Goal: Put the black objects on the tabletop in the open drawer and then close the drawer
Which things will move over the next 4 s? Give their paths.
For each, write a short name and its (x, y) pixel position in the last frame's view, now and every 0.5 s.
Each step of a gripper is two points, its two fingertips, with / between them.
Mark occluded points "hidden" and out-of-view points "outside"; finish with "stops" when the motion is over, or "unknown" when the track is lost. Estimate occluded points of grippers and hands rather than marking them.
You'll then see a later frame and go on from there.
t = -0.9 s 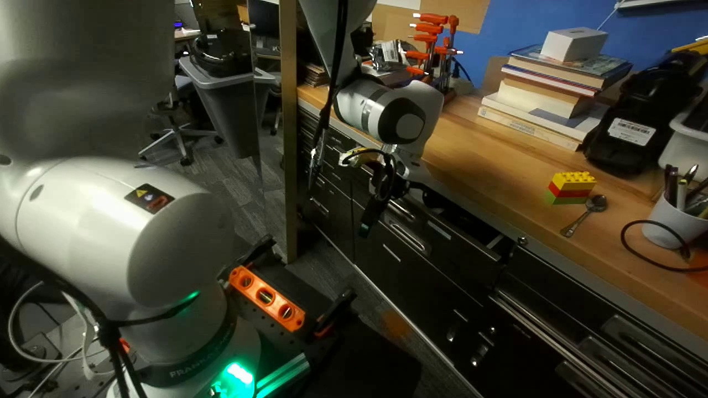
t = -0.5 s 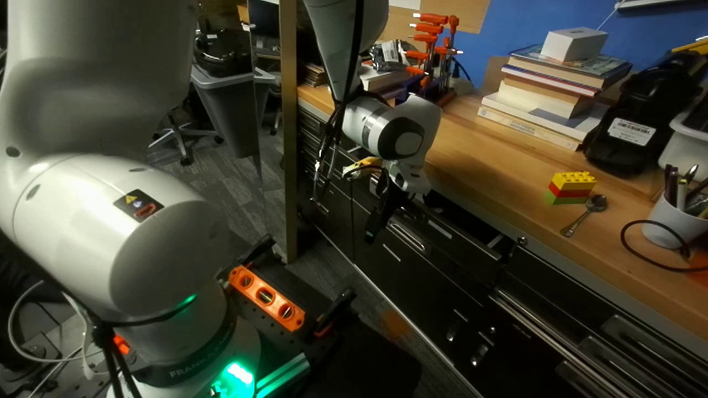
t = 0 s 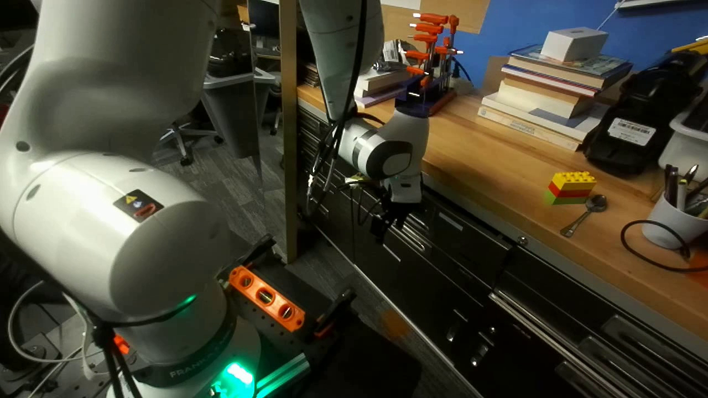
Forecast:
gripper: (379, 242)/(397, 227) (384, 238)/(405, 224) (384, 239)/(404, 224) (385, 228)/(397, 210) (405, 210)/(403, 188) (420, 187)/(403, 163) (417, 171)/(387, 149) (432, 165)/(394, 146) (445, 157)/(407, 133)

